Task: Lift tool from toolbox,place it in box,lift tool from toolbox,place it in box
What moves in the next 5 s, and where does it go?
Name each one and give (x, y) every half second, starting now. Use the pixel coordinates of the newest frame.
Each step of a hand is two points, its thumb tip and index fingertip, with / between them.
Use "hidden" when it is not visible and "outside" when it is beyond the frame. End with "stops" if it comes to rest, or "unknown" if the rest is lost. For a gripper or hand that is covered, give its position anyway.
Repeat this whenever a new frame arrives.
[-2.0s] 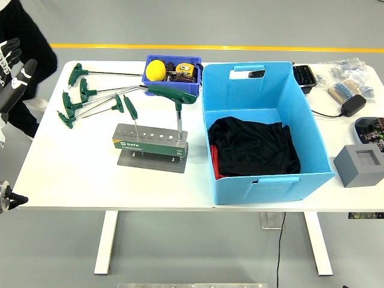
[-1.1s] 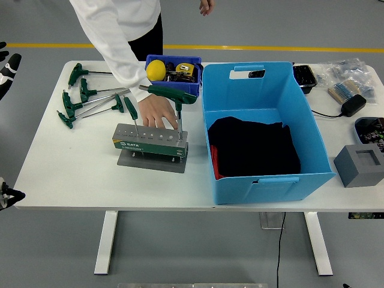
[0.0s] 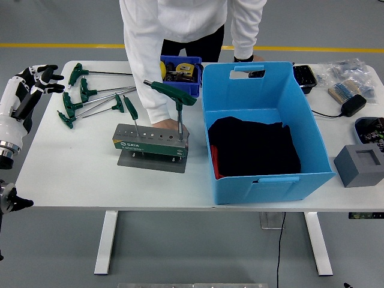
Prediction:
left robot hand: (51, 69)/(56, 67) (136, 99)/(129, 61) (187, 114)/(181, 62) (197, 128)/(200, 83) (189, 123)/(186, 84) (187, 123)/(181, 86) (190, 124)/(183, 88) (191, 124)/(183, 89) (192, 124)/(183, 89) (193, 124)/(184, 89) (195, 119)/(185, 85)
human hand on the left: (188, 139)/(176, 144) (188, 139)/(176, 144) (188, 139)/(176, 144) (188, 139)/(176, 144) (188, 139)/(176, 144) (188, 139)/(176, 144) (188, 140)/(176, 144) (188, 143)/(177, 144) (189, 146)/(177, 144) stops

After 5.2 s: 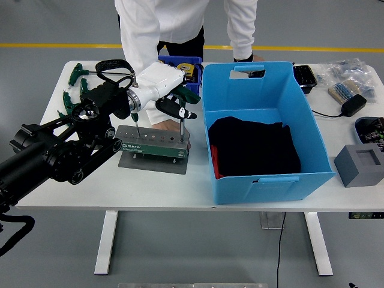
large green T-handle hex key: (179, 109) (181, 103) (183, 95) (185, 92) (189, 81) (193, 69) (222, 51) (260, 81) (272, 121) (258, 124) (251, 131)
left robot hand: (196, 116)/(185, 82) (200, 109)/(188, 75) (204, 94)/(191, 65) (205, 87)/(194, 61) (206, 75)/(198, 48) (208, 62)/(202, 33) (234, 42)/(231, 10) (274, 74)/(273, 39) (288, 113)/(287, 81) (276, 116)/(274, 87) (274, 117)/(268, 95)
human hand on the left: (190, 148)/(178, 145) (191, 149)/(178, 146) (191, 149)/(178, 146) (191, 149)/(178, 146) (191, 149)/(178, 146) (190, 149)/(178, 146) (182, 136)/(171, 141) (162, 132)/(152, 139) stops

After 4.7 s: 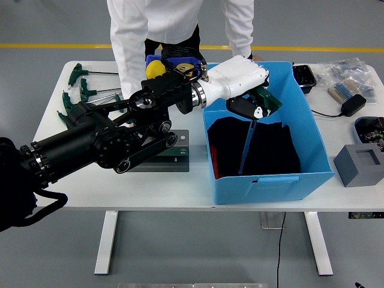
large green T-handle hex key: (252, 122) (250, 137) (216, 143) (216, 143) (215, 142) (215, 142) (259, 129) (260, 132) (255, 137) stops
left robot hand: (269, 112)/(267, 85) (277, 120)/(269, 101) (281, 116)/(277, 91) (265, 117)/(261, 93) (218, 104)/(212, 82) (143, 61)/(128, 47) (93, 91)/(85, 95) (88, 117)/(97, 128) (107, 112)/(122, 124) (116, 112)/(133, 124) (125, 106)/(138, 119)
human hand on the right: (241, 71)/(252, 74) (241, 71)/(252, 74) (241, 71)/(252, 74) (243, 72)/(253, 77) (251, 76)/(258, 89) (198, 116)/(213, 135) (257, 103)/(264, 117) (250, 110)/(258, 120) (272, 42)/(280, 49) (241, 71)/(252, 74) (241, 71)/(252, 74)

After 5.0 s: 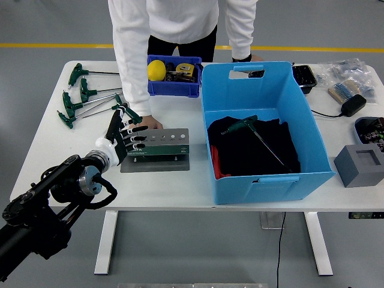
small green T-handle hex key: (134, 124) (140, 119) (142, 92) (155, 66) (222, 85) (255, 101) (243, 84) (259, 111) (268, 140) (269, 145) (269, 145)
grey and green metal tool stand: (153, 151) (157, 150) (162, 149) stops
left robot hand: (125, 106)/(138, 119) (133, 94)/(152, 109) (124, 62)/(151, 78) (135, 31)/(166, 50) (214, 46)/(239, 73) (265, 67)/(276, 96) (267, 67)/(262, 86) (276, 108)/(262, 100) (282, 124)/(270, 97) (287, 127)/(285, 86) (217, 115)/(207, 76)
right robot hand: (349, 287)/(368, 287) (349, 287)/(368, 287) outside outside outside (353, 281)/(373, 287) (355, 275)/(374, 287) (357, 269)/(369, 287) (359, 268)/(368, 286) (359, 276)/(374, 287) (357, 283)/(376, 287)
human hand on the left: (163, 133)/(152, 140) (165, 131)/(156, 137) (167, 130)/(158, 136) (154, 106)/(144, 111) (112, 26)/(95, 29) outside outside outside outside outside outside
human hand on the right: (241, 71)/(252, 74) (241, 71)/(252, 74) (241, 71)/(252, 74) (241, 71)/(252, 74) (235, 63)/(245, 67) (204, 30)/(209, 34) (141, 19)/(148, 23) (67, 37)/(76, 41) (31, 33)/(39, 36) outside outside

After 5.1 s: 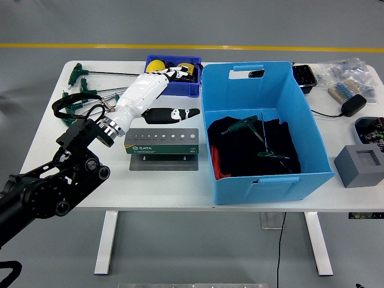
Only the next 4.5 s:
left robot hand: (199, 112)/(187, 74) (130, 103)/(114, 82) (108, 109)/(95, 94) (103, 106)/(99, 107) (91, 100)/(87, 102) (72, 92)/(74, 97) (61, 87)/(64, 93) (52, 84)/(56, 91) (47, 73)/(52, 79) (43, 72)/(47, 79)
right robot hand: (357, 284)/(376, 287) outside outside outside outside outside (350, 287)/(369, 287) (349, 286)/(368, 287) (348, 277)/(367, 287) (346, 277)/(365, 287)

